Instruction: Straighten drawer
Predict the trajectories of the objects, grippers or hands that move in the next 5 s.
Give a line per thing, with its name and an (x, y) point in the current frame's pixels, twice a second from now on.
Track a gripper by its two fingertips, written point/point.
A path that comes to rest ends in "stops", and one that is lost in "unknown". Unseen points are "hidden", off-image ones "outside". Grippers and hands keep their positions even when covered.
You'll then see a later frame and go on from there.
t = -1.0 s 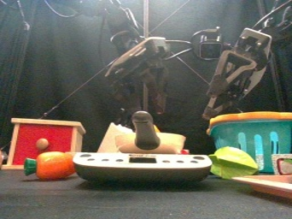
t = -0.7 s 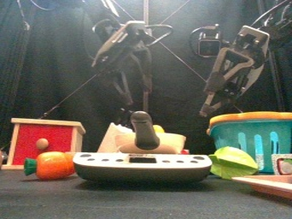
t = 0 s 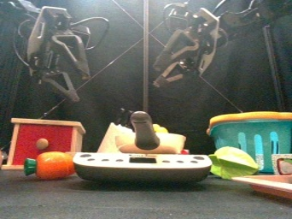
wooden box with red drawer: (45, 144) (45, 144) (45, 144) (45, 144) (45, 144) (45, 144) (45, 144) (45, 144) (50, 144) (59, 144) (66, 144)
pale pink wedge-shaped object: (116, 143) (116, 143) (116, 143) (116, 143) (116, 143) (116, 143) (117, 143) (119, 143) (119, 143) (122, 143) (124, 144)
left gripper: (88, 79)/(78, 101) (46, 88)/(36, 112) (44, 108)/(26, 126) (49, 107)/(30, 124) (46, 98)/(29, 113) (33, 106)/(16, 113) (25, 116)/(10, 124) (16, 126)/(4, 135) (24, 128)/(12, 137) (33, 127)/(21, 136) (39, 126)/(26, 136)
right gripper: (154, 85)/(154, 69) (115, 87)/(114, 82) (82, 96)/(79, 92) (77, 110)/(74, 107) (81, 119)/(78, 115) (88, 128)/(85, 124) (88, 131)/(86, 128) (88, 134)/(86, 131) (90, 135)/(88, 132) (97, 136)/(94, 132) (104, 133)/(101, 129)

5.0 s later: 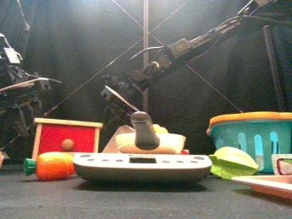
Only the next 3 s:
wooden box with red drawer: (66, 144) (63, 144) (67, 144) (67, 144) (64, 139) (63, 134) (70, 142)
pale pink wedge-shaped object: (124, 144) (130, 143) stops
left gripper: (39, 126)/(26, 136) (40, 127)/(28, 136) (45, 128)/(35, 137) (45, 128)/(35, 137) (45, 119)/(31, 129) (43, 115)/(28, 123) (44, 122)/(34, 132)
right gripper: (104, 133)/(101, 129) (104, 135)/(102, 132) (108, 135)/(106, 132) (108, 135)/(106, 132) (102, 134)/(100, 130) (101, 127)/(99, 123) (107, 132)/(105, 129)

